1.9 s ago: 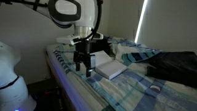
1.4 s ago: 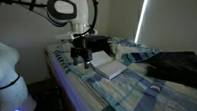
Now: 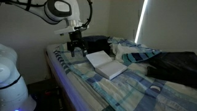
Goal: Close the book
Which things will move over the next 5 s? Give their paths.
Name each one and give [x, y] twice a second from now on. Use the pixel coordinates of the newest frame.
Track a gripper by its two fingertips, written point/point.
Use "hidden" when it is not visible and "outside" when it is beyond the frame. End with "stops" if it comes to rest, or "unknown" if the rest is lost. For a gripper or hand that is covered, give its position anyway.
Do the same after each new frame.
gripper: [84, 56]/[74, 57] [85, 50]/[75, 52] [84, 48]/[76, 49] [85, 48]/[78, 49] [85, 49]/[78, 49] [82, 49]/[77, 48] [82, 48]/[78, 47] [88, 50]/[85, 50] [91, 52]/[90, 52] [91, 55]/[91, 55] [93, 55]/[93, 55]

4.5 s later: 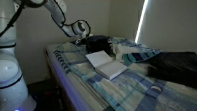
blue hardcover book: [106, 65] [106, 65] [106, 65] [106, 65] [106, 64] [106, 64] [107, 64] [107, 63] [107, 63] [109, 63] [110, 67]
gripper: [91, 55]/[91, 55] [93, 55]/[93, 55] [95, 54]/[95, 54] [96, 53]/[96, 53] [97, 53]/[97, 53] [98, 52]/[98, 52] [98, 52]/[98, 52] [100, 51]/[100, 51] [102, 52]/[102, 52] [104, 52]/[104, 52] [107, 52]/[107, 52]

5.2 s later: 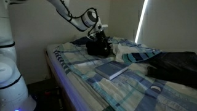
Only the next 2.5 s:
gripper: [107, 52]/[107, 52] [108, 52]/[108, 52] [103, 50]/[103, 50] [98, 47]/[98, 47] [93, 49]/[93, 49] [85, 51]/[85, 51]

